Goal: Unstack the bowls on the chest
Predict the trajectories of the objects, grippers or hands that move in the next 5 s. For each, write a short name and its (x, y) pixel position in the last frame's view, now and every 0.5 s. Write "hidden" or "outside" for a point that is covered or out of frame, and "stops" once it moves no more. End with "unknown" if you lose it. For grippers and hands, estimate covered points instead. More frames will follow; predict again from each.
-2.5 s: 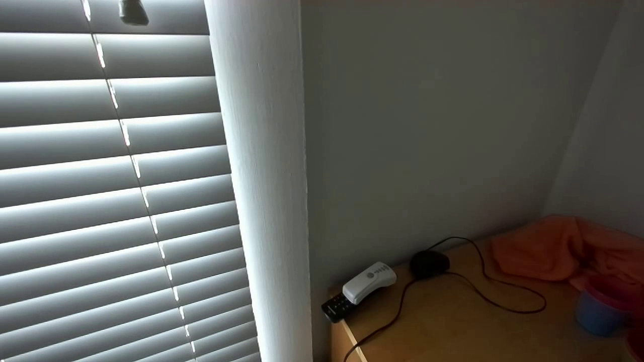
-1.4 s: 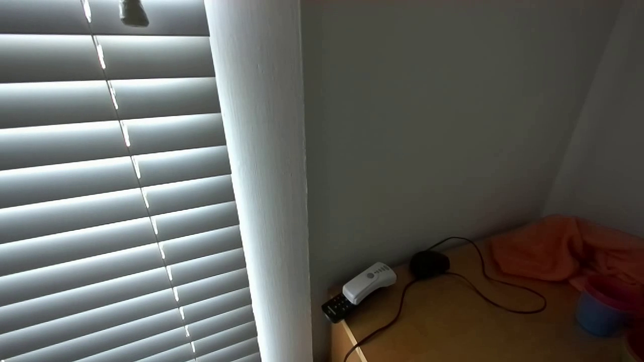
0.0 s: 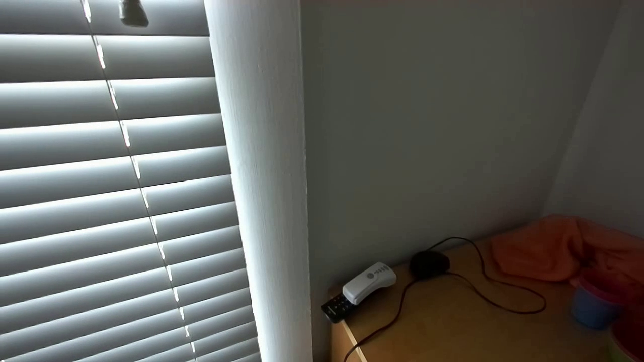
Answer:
magenta bowl: (632, 339) (626, 339) (621, 340) (618, 342) (618, 342) (616, 338) (615, 334) (614, 331) hidden hidden hidden
green bowl: (629, 348) (623, 347) (617, 347) (614, 348) (614, 348) (612, 348) stops

